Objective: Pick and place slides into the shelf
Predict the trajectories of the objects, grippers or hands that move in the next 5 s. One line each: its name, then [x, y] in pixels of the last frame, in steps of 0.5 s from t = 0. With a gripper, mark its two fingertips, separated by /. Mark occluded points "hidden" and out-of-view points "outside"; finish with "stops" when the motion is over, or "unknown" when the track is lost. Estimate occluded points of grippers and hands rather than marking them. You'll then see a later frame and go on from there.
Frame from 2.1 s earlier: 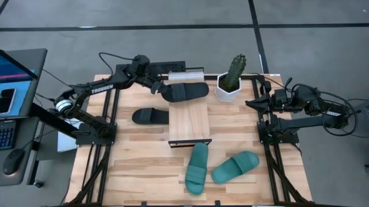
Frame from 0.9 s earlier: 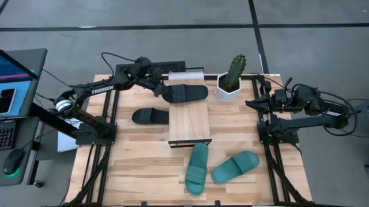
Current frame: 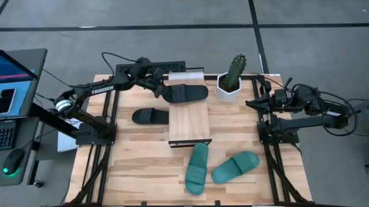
robot's left gripper: [174, 92]/[174, 92] [174, 92]/[174, 94] [173, 92]/[174, 95] [173, 93]/[173, 96] [172, 95]/[172, 98] [163, 90]/[164, 93] [139, 95]/[143, 99] [137, 112]/[140, 115] [141, 115]/[144, 117] stops

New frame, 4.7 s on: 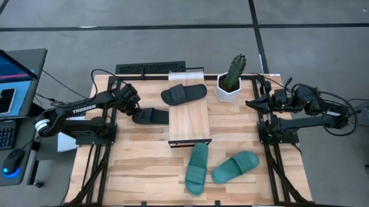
black slide sandal: [153, 117] [154, 117] [154, 117] [154, 117] [155, 118] [156, 119] [157, 120] [157, 120] [149, 115] [141, 108] [141, 102]
robot's left gripper: [140, 115]/[144, 116] [141, 114]/[145, 115] [142, 115]/[146, 117] [144, 117]/[148, 118] [146, 118]/[149, 120] [146, 118]/[149, 120] [148, 118]/[148, 118] [147, 119]/[147, 119] [140, 116]/[140, 116] [135, 110]/[135, 110] [131, 108]/[131, 108]

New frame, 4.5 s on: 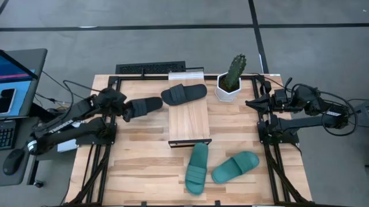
black slide sandal: [141, 108] [141, 102] [140, 97] [140, 92] [151, 85] [162, 79] [172, 72] [178, 72] [182, 71] [184, 72] [185, 73]
robot's left gripper: [135, 110]/[135, 110] [131, 108]/[131, 108] [130, 105]/[130, 105] [131, 98]/[131, 98] [139, 92]/[139, 92] [149, 82]/[149, 82] [162, 77]/[162, 77] [168, 76]/[168, 76] [170, 74]/[170, 74] [172, 75]/[172, 75] [175, 78]/[175, 78]

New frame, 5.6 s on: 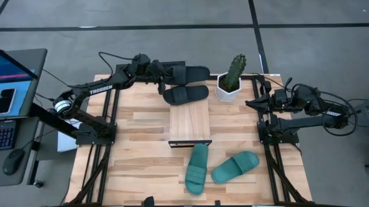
robot's left gripper: [175, 78]/[175, 79] [176, 77]/[176, 78] [176, 77]/[176, 78] [175, 76]/[176, 80] [175, 74]/[177, 80] [173, 74]/[175, 81] [158, 96]/[160, 102] [164, 107]/[164, 107] [172, 111]/[172, 111] [175, 110]/[175, 110] [176, 105]/[176, 105]

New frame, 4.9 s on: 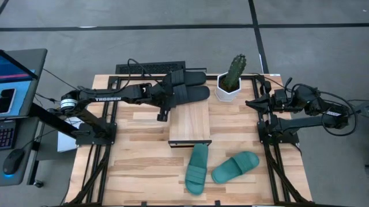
robot's left gripper: [175, 106]/[175, 106] [176, 103]/[176, 103] [176, 101]/[176, 101] [177, 99]/[177, 99] [175, 98]/[175, 98] [167, 86]/[167, 86] [149, 102]/[149, 102] [144, 114]/[144, 114] [146, 117]/[146, 117] [143, 106]/[143, 106] [142, 106]/[142, 106]
robot's right gripper: [246, 104]/[246, 104] [246, 104]/[246, 104] [246, 104]/[246, 104] [246, 104]/[246, 104] [246, 104]/[246, 104] [246, 104]/[246, 104] [246, 104]/[246, 104] [246, 104]/[246, 104] [246, 99]/[246, 99] [251, 92]/[251, 92] [222, 113]/[222, 113]

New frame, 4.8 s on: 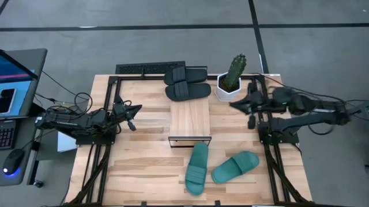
robot's left gripper: [142, 106]/[142, 106] [142, 106]/[142, 106] [142, 106]/[142, 106] [144, 109]/[144, 109] [147, 120]/[147, 120] [146, 117]/[146, 117] [146, 123]/[146, 123] [146, 126]/[146, 126] stops
robot's right gripper: [229, 105]/[229, 105] [219, 128]/[219, 128] [216, 151]/[216, 151] [213, 167]/[213, 167] [209, 174]/[209, 174] [205, 176]/[204, 172] [205, 175]/[204, 168] [204, 179]/[202, 170] [203, 176]/[201, 167] [201, 177]/[200, 169] [200, 177]/[200, 175]

